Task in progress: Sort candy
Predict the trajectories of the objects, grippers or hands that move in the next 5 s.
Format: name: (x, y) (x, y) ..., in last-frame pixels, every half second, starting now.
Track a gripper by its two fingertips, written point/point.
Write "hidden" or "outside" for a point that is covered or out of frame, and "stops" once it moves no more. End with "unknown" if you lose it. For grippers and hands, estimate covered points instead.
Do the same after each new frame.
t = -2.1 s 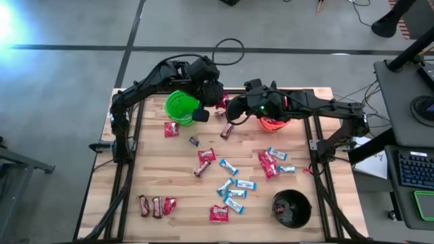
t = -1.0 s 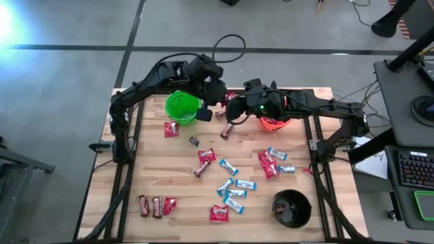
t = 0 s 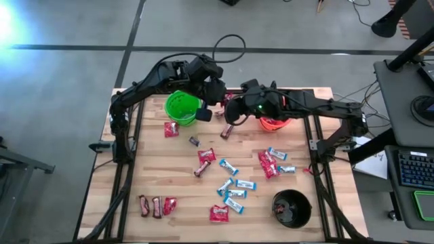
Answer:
red candy packet: (228, 99) (228, 99) (228, 100) (228, 100) (228, 101) (229, 101) hidden hidden hidden hidden (271, 121)
robot's left gripper: (225, 101)/(225, 101) (225, 102)/(225, 102) (225, 103)/(225, 103) (226, 102)/(226, 103) (226, 99)/(225, 104) (222, 96)/(221, 102) (210, 103)/(209, 108) (205, 103)/(204, 108) (201, 94)/(201, 100) stops
robot's right gripper: (228, 103)/(229, 102) (225, 102)/(230, 100) (227, 101)/(227, 101) (229, 100)/(229, 100) (231, 100)/(231, 100) (241, 101)/(241, 101) (265, 100)/(266, 100) (275, 95)/(275, 95) (280, 100)/(280, 100) (278, 107)/(278, 107) (277, 106)/(277, 106)

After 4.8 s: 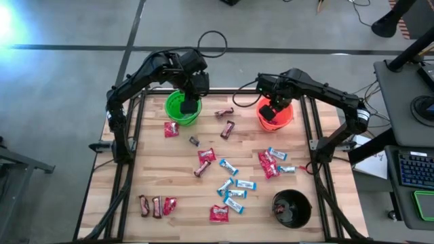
robot's left gripper: (201, 93)/(200, 99) (201, 93)/(200, 99) (201, 94)/(200, 99) (201, 94)/(200, 99) (201, 93)/(200, 98) (198, 97)/(198, 102) (184, 104)/(184, 109) (177, 109)/(177, 114) stops
robot's right gripper: (277, 106)/(277, 106) (276, 106)/(277, 106) (275, 109)/(275, 109) (275, 112)/(276, 110) (270, 122)/(273, 118) (254, 134)/(256, 130) (241, 148)/(242, 144) (235, 157)/(237, 154) (227, 161)/(229, 158) (226, 164)/(228, 159) (226, 168)/(230, 163)

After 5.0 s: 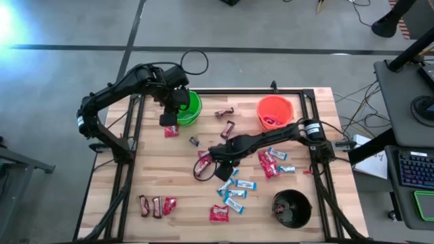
blue and white candy bar: (229, 167) (229, 167) (229, 167) hidden hidden hidden hidden hidden hidden (209, 125) (208, 123)
robot's left gripper: (180, 108)/(179, 112) (180, 108)/(179, 112) (180, 108)/(179, 112) (180, 108)/(179, 112) (180, 108)/(179, 112) (180, 108)/(179, 112) (184, 106)/(183, 110) (196, 112)/(195, 116) (200, 117)/(200, 121) (203, 121)/(203, 124) (205, 121)/(205, 125)
robot's right gripper: (226, 168)/(230, 163) (226, 169)/(230, 164) (229, 171)/(233, 166) (231, 173)/(235, 168) (232, 172)/(235, 169) (233, 170)/(233, 169) (224, 162)/(224, 161) (218, 144)/(218, 144) (217, 136)/(217, 136) (214, 130)/(214, 129) (211, 128)/(211, 127)

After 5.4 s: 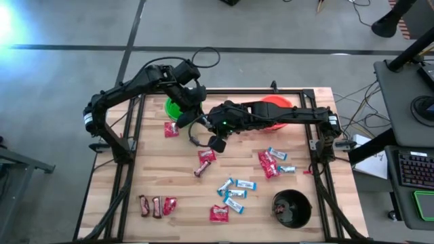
blue and white candy bar: (207, 123) (207, 123) (207, 122) (194, 109) (187, 99) (181, 99) (183, 105) (185, 110) (186, 114) stops
robot's left gripper: (206, 121)/(205, 124) (206, 122)/(206, 123) (205, 123)/(205, 123) (197, 108)/(197, 109) (184, 98)/(184, 98) (180, 97)/(180, 97) (179, 95)/(180, 99) stops
robot's right gripper: (211, 128)/(211, 127) (211, 128)/(211, 127) (209, 128)/(211, 122) (221, 133)/(224, 125) (223, 134)/(226, 127) (223, 134)/(226, 127) (232, 136)/(236, 129) (235, 146)/(238, 138) (229, 163)/(230, 155) (228, 165)/(229, 157) (233, 158)/(238, 151)

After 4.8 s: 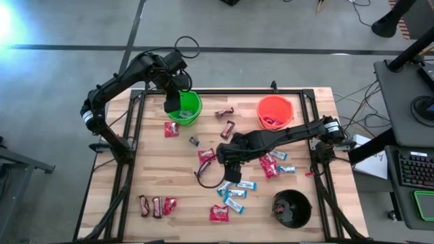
red candy packet: (267, 159) (267, 159) (267, 159) (267, 159) (267, 159) (267, 159) (267, 159) (267, 159) (267, 159) (265, 151) (264, 142)
robot's right gripper: (228, 165)/(230, 157) (245, 157)/(251, 152) (253, 159)/(260, 155) (259, 157)/(266, 154) (263, 158)/(269, 155) (262, 159)/(269, 156) (263, 160)/(269, 157) (262, 162)/(268, 159) (264, 161)/(264, 161) (261, 160)/(261, 160) (261, 143)/(261, 143)

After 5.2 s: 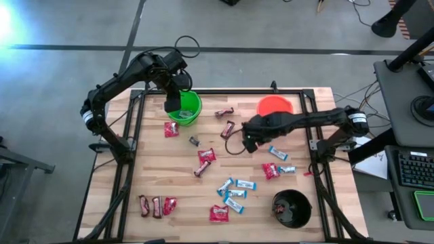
red candy packet: (263, 139) hidden (268, 112) stops
robot's left gripper: (180, 96)/(180, 100) (180, 96)/(180, 100) (180, 96)/(180, 100) (180, 96)/(180, 100) (180, 96)/(180, 100) (181, 95)/(182, 99) (185, 100)/(186, 106) (191, 114)/(191, 122) (192, 128)/(191, 136) (193, 135)/(192, 143) (199, 138)/(201, 145)
robot's right gripper: (259, 137)/(259, 137) (262, 121)/(262, 121) (270, 110)/(270, 109) (273, 106)/(273, 106) (272, 108)/(276, 105) (271, 108)/(275, 104) (267, 106)/(271, 102) (264, 108)/(267, 105) (263, 125)/(266, 121) (262, 140)/(264, 136) (263, 142)/(265, 137)

